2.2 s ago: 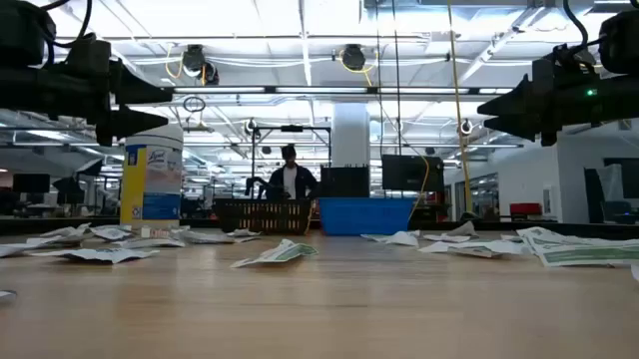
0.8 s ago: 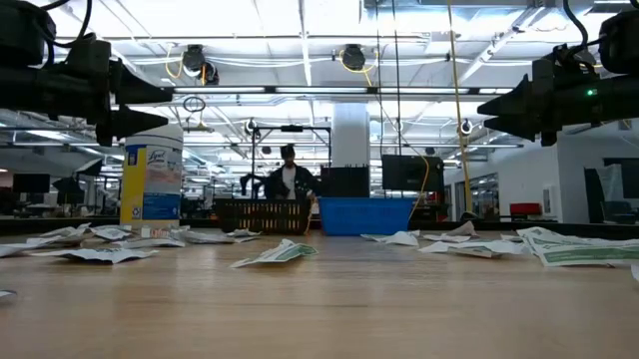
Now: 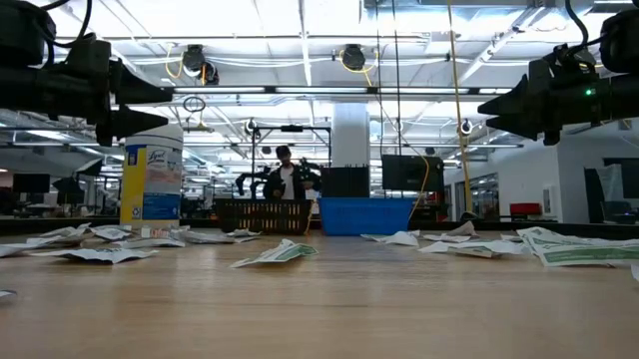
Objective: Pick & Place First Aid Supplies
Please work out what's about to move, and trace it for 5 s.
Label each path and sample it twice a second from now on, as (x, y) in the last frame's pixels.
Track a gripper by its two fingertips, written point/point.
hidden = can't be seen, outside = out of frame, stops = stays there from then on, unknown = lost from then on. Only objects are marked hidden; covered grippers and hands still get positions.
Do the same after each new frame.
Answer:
robot's right gripper: (477, 119)/(485, 129) (480, 106)/(492, 118) (485, 86)/(499, 96) (503, 75)/(522, 84) (546, 99)/(563, 98) (553, 102)/(569, 104) (538, 120)/(551, 120) (476, 116)/(492, 119) (441, 118)/(459, 122) (436, 165)/(453, 164) (446, 205)/(463, 204)

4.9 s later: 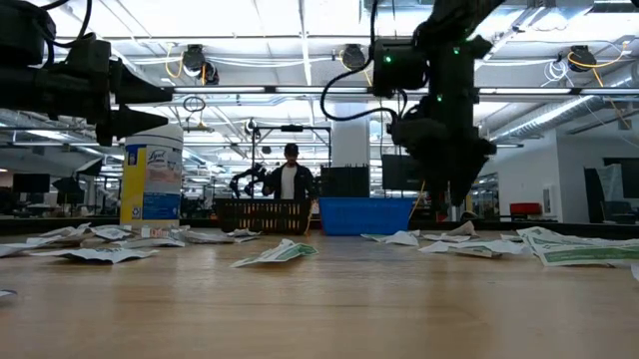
small flat white packet: (446, 237) (446, 237) (449, 234) (460, 187) (432, 151) (390, 156) (365, 168) hidden hidden hidden hidden
robot's right gripper: (445, 198)/(461, 196) (455, 233)/(471, 232) (465, 237)/(469, 237) (478, 173)/(478, 173) (449, 139)/(449, 139) (395, 150)/(395, 150) (377, 174)/(377, 174) (373, 204)/(373, 204) (370, 206)/(372, 205) (367, 190)/(371, 188) (388, 140)/(400, 141)

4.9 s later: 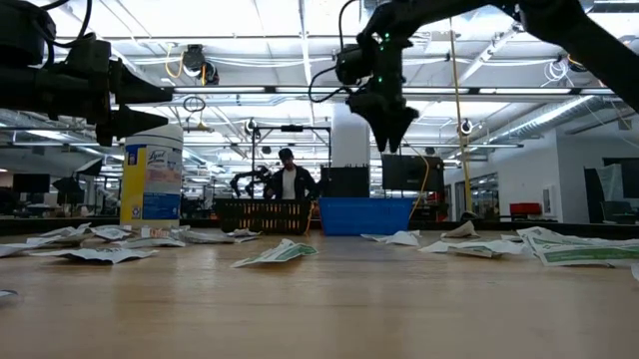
robot's right gripper: (385, 146)/(395, 146) (395, 141)/(410, 141) (438, 127)/(457, 129) (493, 99)/(512, 105) (628, 47)/outside outside outside outside outside outside outside

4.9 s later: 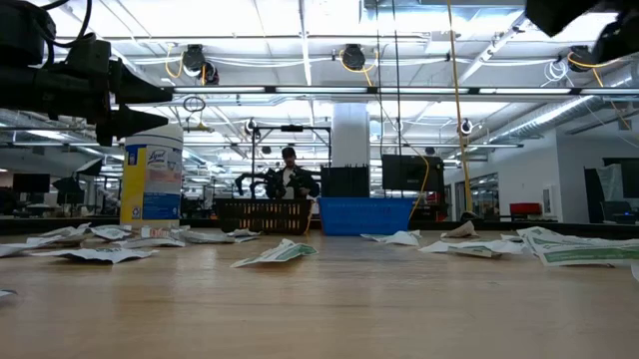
small white packet: hidden (525, 111) (457, 149) (436, 163) hidden hidden hidden hidden hidden hidden hidden
robot's right gripper: outside (519, 112)/(519, 112) (461, 146)/(461, 146) (429, 158)/(429, 158) (376, 164)/(376, 164) (371, 199)/(371, 199) (368, 199)/(373, 198) (371, 176)/(378, 176) (403, 164)/(408, 165) (484, 155)/(488, 156) (550, 157)/(552, 157)

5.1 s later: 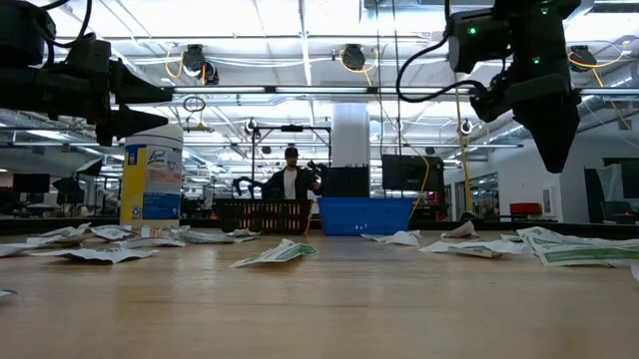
crumpled white packet: hidden hidden (606, 235) (599, 212) (579, 164) (486, 145) (394, 146) (356, 165) hidden hidden hidden
robot's right gripper: (553, 158)/(555, 158) (573, 197)/(579, 196) (590, 228)/(594, 225) (586, 211)/(587, 210) (575, 150)/(575, 150) (489, 139)/(489, 139) (397, 144)/(397, 144) (355, 174)/(355, 174) (362, 211)/(363, 211) (358, 210)/(365, 210) (364, 184)/(373, 186)

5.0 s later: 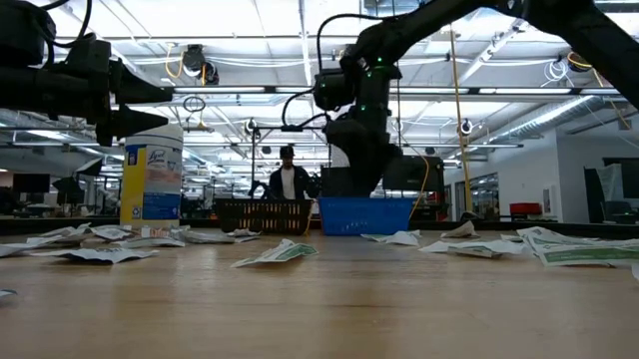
small white packet: hidden hidden hidden hidden hidden hidden hidden hidden hidden (556, 136) (432, 150)
robot's right gripper: (364, 184)/(373, 186) (376, 162)/(390, 164) (444, 153)/(458, 157) (557, 148)/(571, 153) (636, 150)/outside outside outside outside outside (554, 126)/(554, 126) (421, 149)/(421, 149)

